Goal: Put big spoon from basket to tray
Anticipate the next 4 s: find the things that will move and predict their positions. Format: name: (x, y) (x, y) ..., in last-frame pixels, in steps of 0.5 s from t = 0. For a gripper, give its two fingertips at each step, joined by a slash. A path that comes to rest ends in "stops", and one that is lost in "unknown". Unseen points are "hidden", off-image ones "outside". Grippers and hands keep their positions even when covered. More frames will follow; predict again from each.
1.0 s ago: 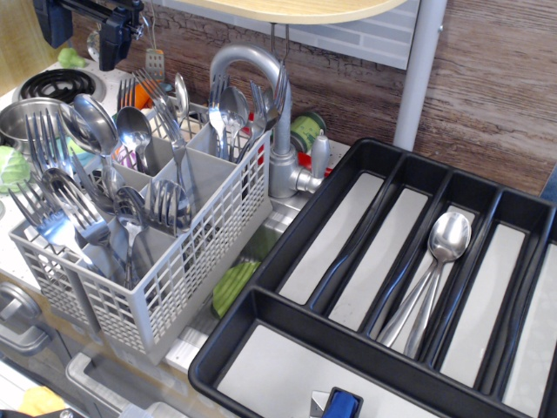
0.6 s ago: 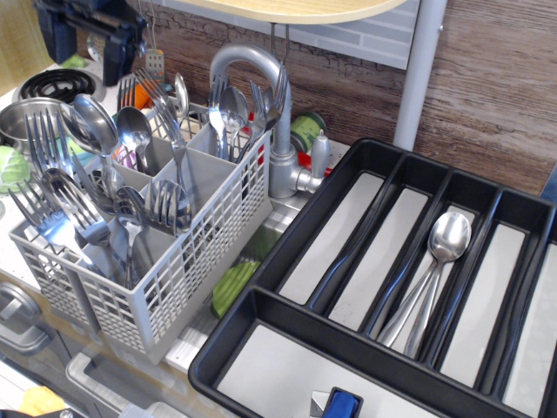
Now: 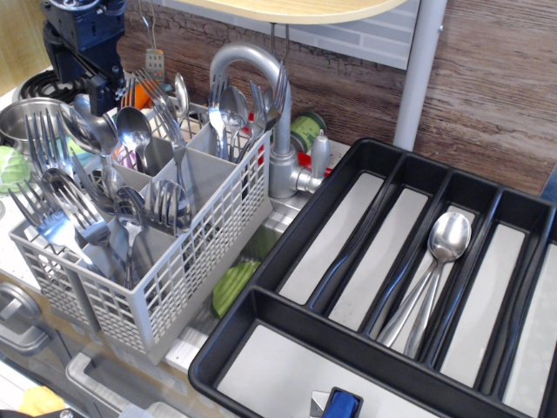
big silver spoon: (110, 180) (110, 180) (110, 180) (116, 181) (123, 181) (126, 139) (166, 95) (265, 106) (366, 138)
black robot gripper: (67, 83)/(99, 115) (62, 80)/(91, 112) (74, 96)/(100, 125) (89, 120)/(104, 135) (99, 130)/(106, 134) (108, 76)/(115, 80) (158, 15)/(165, 18) (253, 29)/(261, 31) (347, 74)/(356, 76)

